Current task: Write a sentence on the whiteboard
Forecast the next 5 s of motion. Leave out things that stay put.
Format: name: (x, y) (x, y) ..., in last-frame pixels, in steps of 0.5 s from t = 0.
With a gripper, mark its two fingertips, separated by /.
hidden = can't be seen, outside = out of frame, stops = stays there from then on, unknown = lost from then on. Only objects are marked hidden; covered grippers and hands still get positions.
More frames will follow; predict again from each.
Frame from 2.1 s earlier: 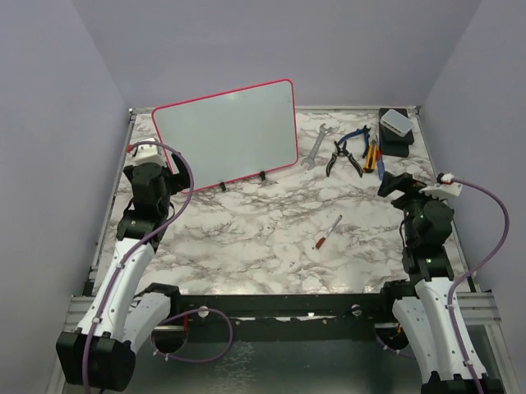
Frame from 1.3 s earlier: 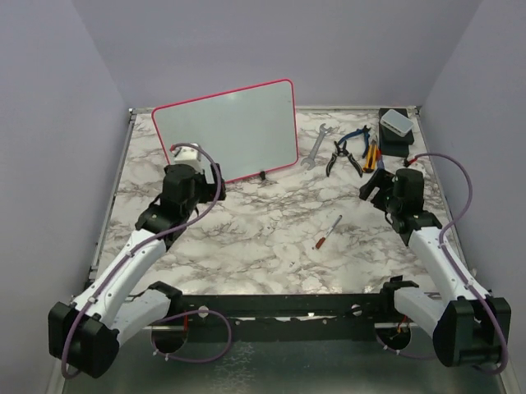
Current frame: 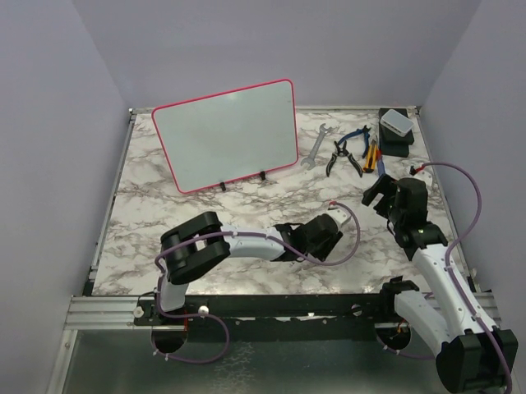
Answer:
white marker: hidden hidden hidden hidden hidden (294, 222) (297, 225) (298, 226) (296, 219) (294, 209) (293, 200)
red marker cap: hidden hidden hidden hidden hidden (278, 230) (281, 234) (281, 235) (279, 225) (276, 210) (275, 200)
robot's left gripper: (321, 241)/(330, 248) (316, 241)/(321, 246) (310, 242)/(310, 242) (283, 197)/(283, 197) (263, 217)/(263, 217) (276, 234)/(276, 234) (278, 237)/(278, 237) (278, 238)/(278, 238) (266, 218)/(281, 240) (251, 191)/(270, 197) (266, 196)/(277, 200)
robot's right gripper: (367, 192)/(390, 204) (367, 192)/(391, 204) (360, 192)/(385, 203) (345, 183)/(367, 188) (320, 201)/(330, 201) (303, 215)/(307, 214) (300, 223)/(302, 221) (298, 226)/(299, 226) (297, 221)/(298, 220) (299, 206)/(299, 205) (297, 199)/(297, 198)

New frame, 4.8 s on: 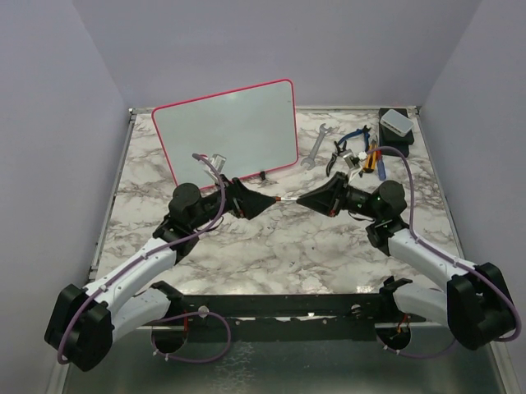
white marker: (293, 199) (293, 202) (293, 203) (293, 204) (295, 201) (308, 193) (317, 188) stops
red marker cap: (275, 199) (274, 204) hidden hidden hidden hidden hidden hidden (272, 250) stops
robot's left gripper: (261, 193)/(275, 198) (271, 196)/(276, 199) (275, 200)/(279, 203) (279, 205)/(279, 205) (270, 200)/(270, 200) (255, 191)/(256, 191) (271, 232)/(272, 232) (269, 243)/(273, 244) (244, 219)/(269, 224) (215, 204)/(236, 201) (219, 197)/(231, 194)
robot's right gripper: (298, 199)/(298, 198) (296, 202)/(296, 201) (296, 203)/(296, 202) (296, 203)/(296, 202) (306, 202)/(306, 201) (321, 194)/(321, 193) (328, 190)/(329, 189) stops

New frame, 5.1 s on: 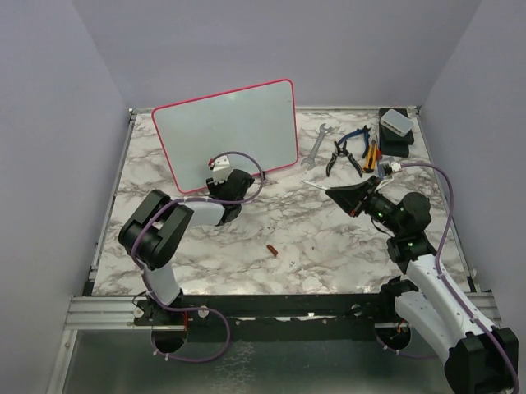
red-framed whiteboard: (229, 135) (229, 134) (229, 135) (240, 147) (252, 160) (258, 167) (261, 169) stops
robot's left gripper: (218, 194)/(230, 190) (220, 186)/(225, 184) (222, 187)/(224, 187) (231, 202)/(233, 201) (241, 216)/(243, 215) (246, 219)/(248, 219) (250, 228)/(264, 227) (245, 200)/(268, 204) (202, 140)/(223, 142) (177, 132)/(199, 131) (185, 156)/(202, 156)

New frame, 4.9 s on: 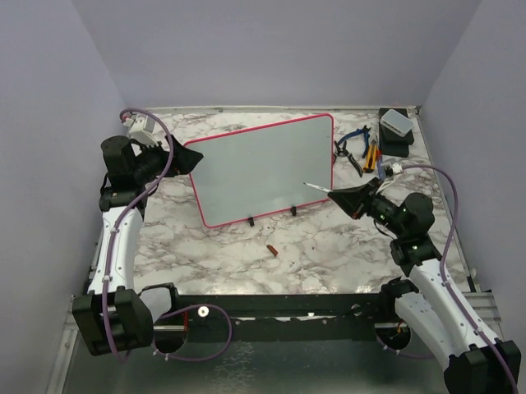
white marker: (321, 189) (288, 185) (238, 164) (226, 158) (220, 157) (220, 163) (222, 174) (223, 165) (223, 161) (221, 164) (224, 169)
robot's right gripper: (331, 192)/(332, 191) (299, 187)/(301, 186) (246, 166)/(248, 165) (231, 160)/(232, 159) (226, 159)/(227, 158) (225, 165)/(227, 164) (227, 176)/(228, 174) (230, 168)/(231, 166) (229, 163)/(230, 161) (223, 165)/(225, 164) (230, 171)/(232, 170)

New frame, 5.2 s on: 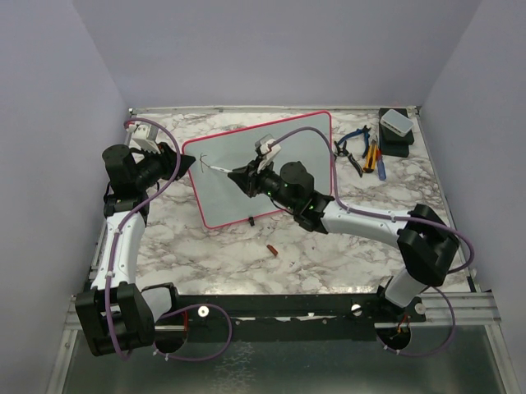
white marker: (225, 171) (230, 170) (228, 165) (229, 165) (229, 164) (229, 164) (228, 166) (229, 169) (233, 169) (237, 168) (234, 164)

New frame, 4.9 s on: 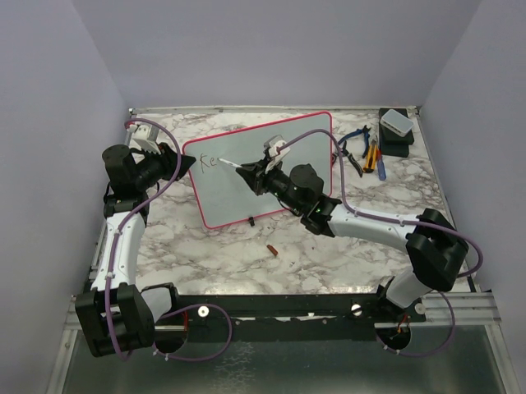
white marker: (234, 164) (235, 164) (234, 164) (234, 165) (233, 166) (236, 170) (240, 167) (238, 160) (241, 167) (243, 174) (244, 175)
robot's right gripper: (238, 167)/(240, 166) (240, 166)/(242, 164) (240, 163)/(242, 162) (238, 163)/(239, 162) (237, 167)/(239, 165) (241, 171)/(242, 170) (245, 170)/(247, 168) (241, 163)/(243, 161) (243, 166)/(244, 165) (245, 184)/(247, 183) (246, 173)/(248, 172)

